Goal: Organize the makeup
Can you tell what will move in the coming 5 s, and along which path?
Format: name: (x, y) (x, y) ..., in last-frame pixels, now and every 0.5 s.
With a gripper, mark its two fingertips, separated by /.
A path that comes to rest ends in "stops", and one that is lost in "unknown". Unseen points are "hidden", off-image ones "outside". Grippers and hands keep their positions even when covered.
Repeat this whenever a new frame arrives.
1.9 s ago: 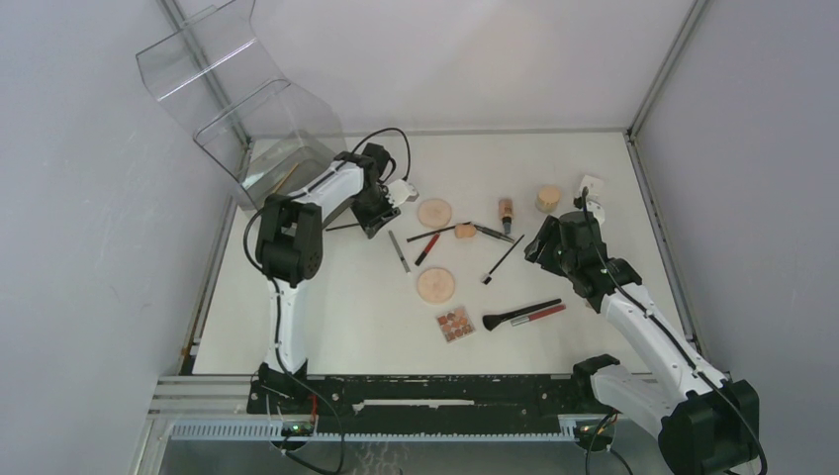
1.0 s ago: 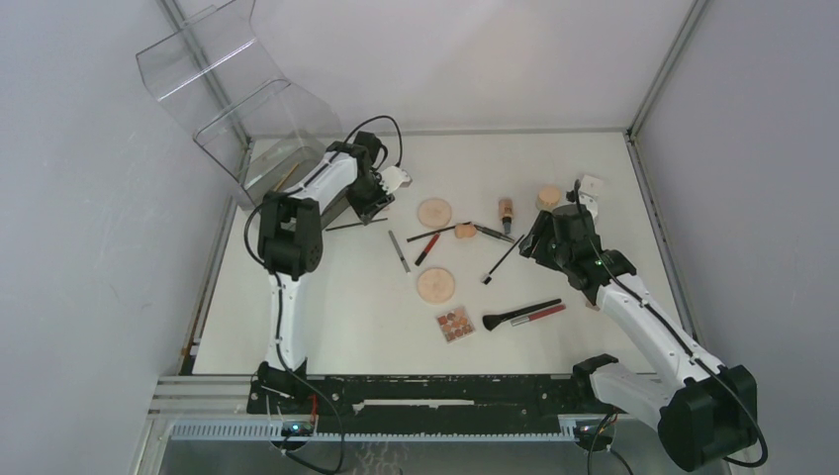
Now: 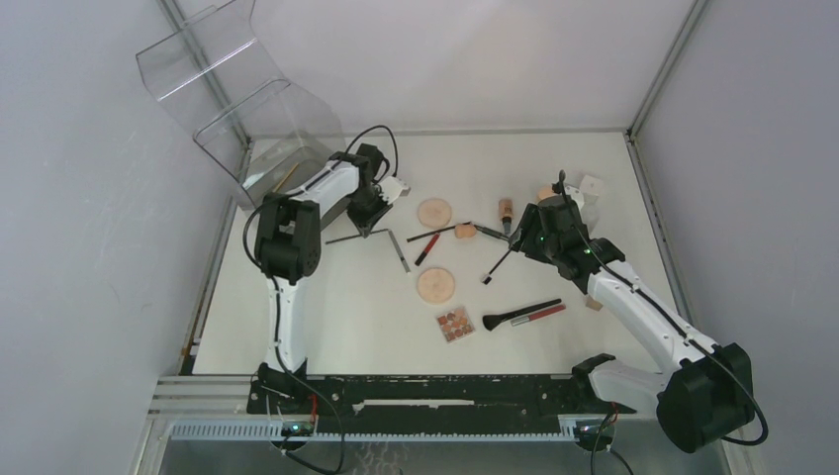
robot's left gripper: (365, 234)/(368, 236) (371, 244)/(371, 244) (359, 228)/(359, 228) (335, 198)/(335, 198) (299, 166)/(299, 166) (295, 160)/(303, 166) (350, 199)/(361, 201) (381, 232)/(400, 230) (393, 246)/(408, 243) (389, 246)/(389, 246) (338, 189)/(338, 189)
robot's right gripper: (510, 240)/(532, 247) (514, 245)/(535, 253) (519, 248)/(540, 256) (523, 246)/(544, 254) (526, 244)/(546, 252) (527, 244)/(547, 252) (525, 244)/(546, 253) (528, 247)/(549, 256) stops

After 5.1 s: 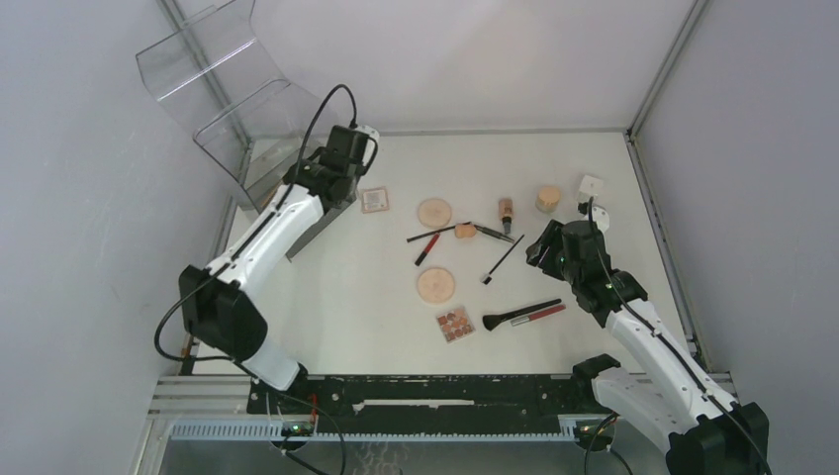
red lip gloss with black cap: (427, 249) (427, 249) (427, 249) (427, 249) (427, 249) hidden hidden hidden hidden hidden (280, 201)
robot's left gripper: (332, 185)/(332, 185) (284, 157)/(286, 159) (287, 153)/(300, 161) (376, 183)/(401, 190) (414, 228)/(434, 234) (424, 249)/(434, 253) (411, 252)/(411, 252) (330, 191)/(330, 191) (267, 162)/(287, 173) (320, 160)/(347, 174) (405, 218)/(422, 234)

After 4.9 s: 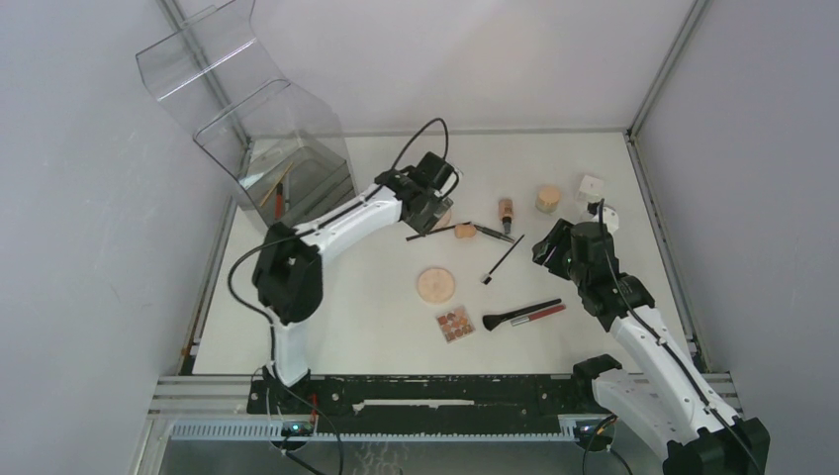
long black makeup pencil: (439, 231) (441, 236) (443, 241) (441, 240) (439, 237) (438, 238) (427, 240) (395, 228) hidden hidden hidden
robot's left gripper: (402, 211)/(420, 226) (416, 229)/(428, 241) (417, 231)/(424, 236) (421, 233)/(430, 241) (435, 232)/(448, 242) (436, 240)/(444, 246) (425, 245)/(425, 245) (376, 221)/(376, 221) (301, 202)/(301, 202) (267, 166)/(291, 180) (317, 158)/(343, 169)

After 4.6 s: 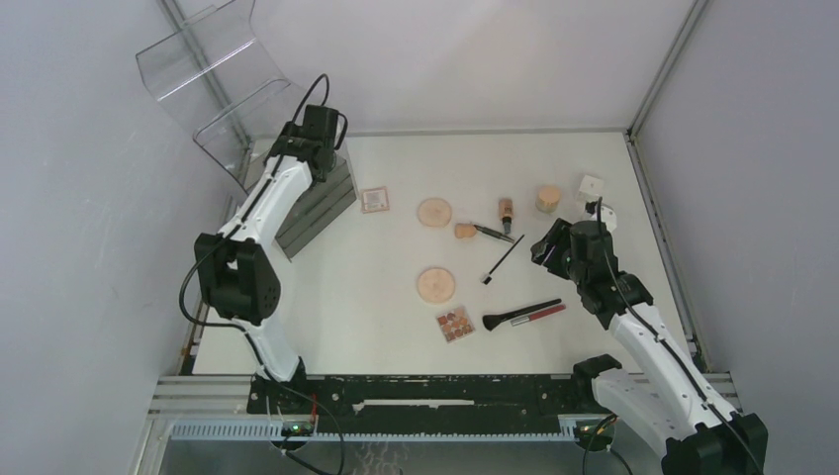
robot's left gripper: (267, 164)/(291, 178) (341, 161)/(367, 173) (459, 206)/(475, 225) (480, 218)/(485, 242) (482, 225)/(486, 249) (486, 218)/(491, 245) (484, 225)/(488, 254) (476, 174)/(490, 206) (396, 208)/(428, 224) (370, 215)/(407, 223) (361, 219)/(399, 226)
robot's right gripper: (534, 247)/(555, 256) (534, 248)/(554, 257) (547, 246)/(567, 257) (559, 250)/(580, 261) (560, 253)/(581, 265) (558, 253)/(579, 265) (558, 253)/(579, 265) (526, 255)/(547, 261) (484, 227)/(506, 224) (487, 234)/(503, 227) (487, 233)/(493, 230)

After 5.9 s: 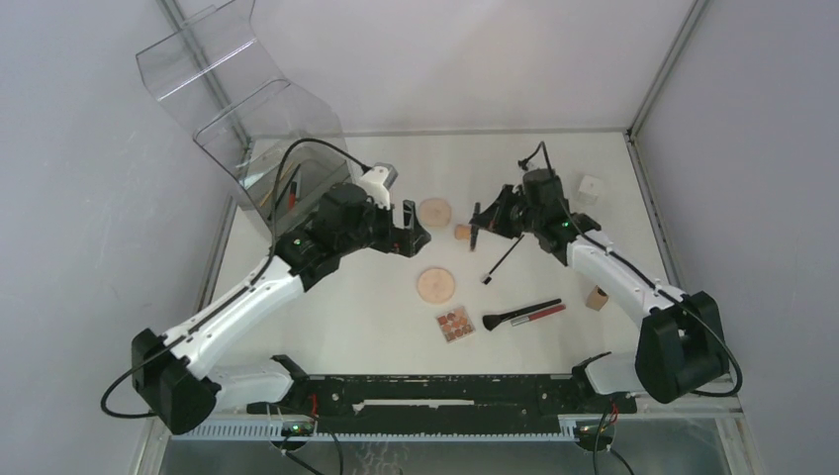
dark gray mascara pen: (475, 226) (465, 222) (459, 219) (459, 218) (442, 213) (413, 205) hidden hidden hidden hidden hidden
robot's left gripper: (396, 227)/(429, 236) (437, 245)/(459, 249) (447, 251)/(463, 252) (455, 243)/(466, 244) (457, 244)/(460, 244) (359, 211)/(365, 213) (276, 175)/(282, 177) (263, 151)/(301, 165) (357, 182)/(393, 195) (397, 201)/(428, 211) (390, 203)/(421, 215)
robot's right gripper: (474, 223)/(474, 223) (459, 219)/(459, 219) (459, 218)/(459, 218) (457, 217)/(457, 217) (451, 213)/(464, 221) (543, 193)/(558, 205) (544, 214)/(560, 227) (549, 219)/(565, 231) (572, 243)/(589, 260) (570, 232)/(585, 247) (563, 238)/(573, 249)

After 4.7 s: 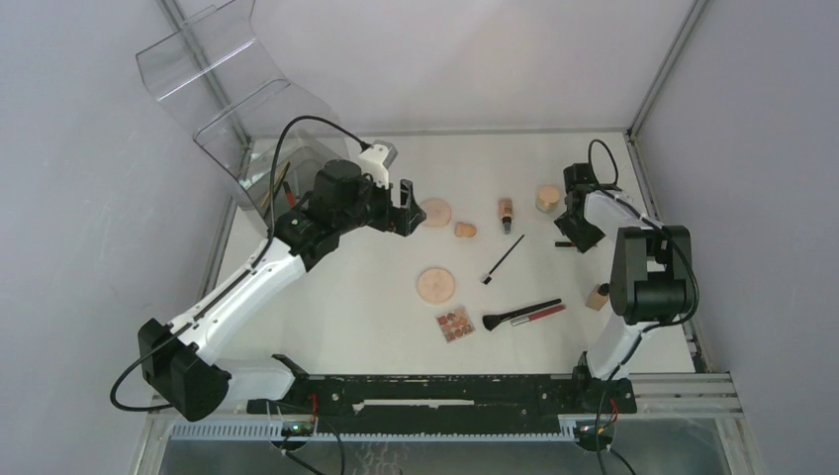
dark red lip liner with black cap: (575, 244) (575, 244) (568, 245) (551, 256) (458, 231) (450, 233) (439, 237) hidden hidden hidden (260, 181)
robot's left gripper: (394, 204)/(425, 215) (389, 203)/(421, 214) (386, 202)/(418, 214) (375, 203)/(409, 216) (396, 211)/(423, 214) (430, 226)/(449, 222) (449, 227)/(449, 227) (364, 180)/(364, 180) (279, 154)/(279, 155) (256, 145)/(286, 163) (353, 160)/(391, 174)
robot's right gripper: (567, 234)/(581, 250) (561, 241)/(569, 249) (557, 248)/(559, 251) (530, 261)/(532, 263) (475, 247)/(477, 248) (445, 249)/(447, 249) (443, 250)/(446, 249) (464, 230)/(482, 229) (491, 228)/(511, 232) (523, 247)/(546, 257) (537, 251)/(559, 264)

